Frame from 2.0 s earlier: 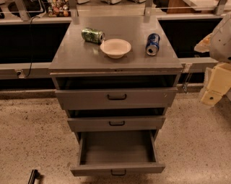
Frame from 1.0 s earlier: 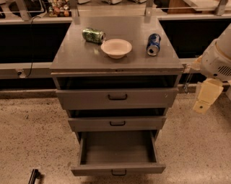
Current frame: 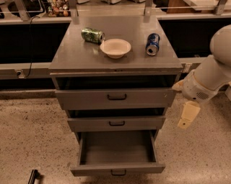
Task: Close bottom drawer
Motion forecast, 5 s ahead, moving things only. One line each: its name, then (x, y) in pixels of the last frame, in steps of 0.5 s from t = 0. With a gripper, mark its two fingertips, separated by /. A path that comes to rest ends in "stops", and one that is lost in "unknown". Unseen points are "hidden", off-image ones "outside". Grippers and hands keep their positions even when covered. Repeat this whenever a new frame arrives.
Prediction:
robot gripper: (173, 88)/(179, 128) (154, 100)/(164, 137) (140, 100)/(149, 141) (141, 107)/(151, 147) (139, 111)/(149, 151) (133, 118)/(142, 157) (123, 131)/(130, 171) (121, 133)/(128, 172) (124, 140)/(129, 178) (130, 149)/(135, 183) (130, 156)/(134, 183)

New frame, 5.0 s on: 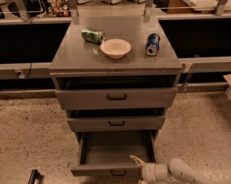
grey drawer with black handle: (118, 154) (118, 154) (118, 154) (118, 154) (118, 154) (118, 154) (118, 154) (117, 150) (117, 148) (117, 146) (117, 144)
robot gripper: (130, 156)/(134, 183) (132, 161)/(133, 182) (135, 171)/(134, 176) (138, 170)/(137, 172) (136, 174)/(136, 175) (134, 177)/(134, 178) (133, 178)/(133, 179) (133, 171)/(133, 172) (132, 166)/(132, 168) (131, 163)/(131, 164) (131, 159)/(131, 161)

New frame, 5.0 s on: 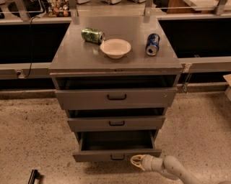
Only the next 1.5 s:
grey drawer with black handle: (117, 144) (117, 140) (117, 137) (117, 135)
robot gripper: (131, 159)/(131, 161) (130, 153)/(130, 154) (128, 146)/(128, 147) (128, 142)/(128, 143)

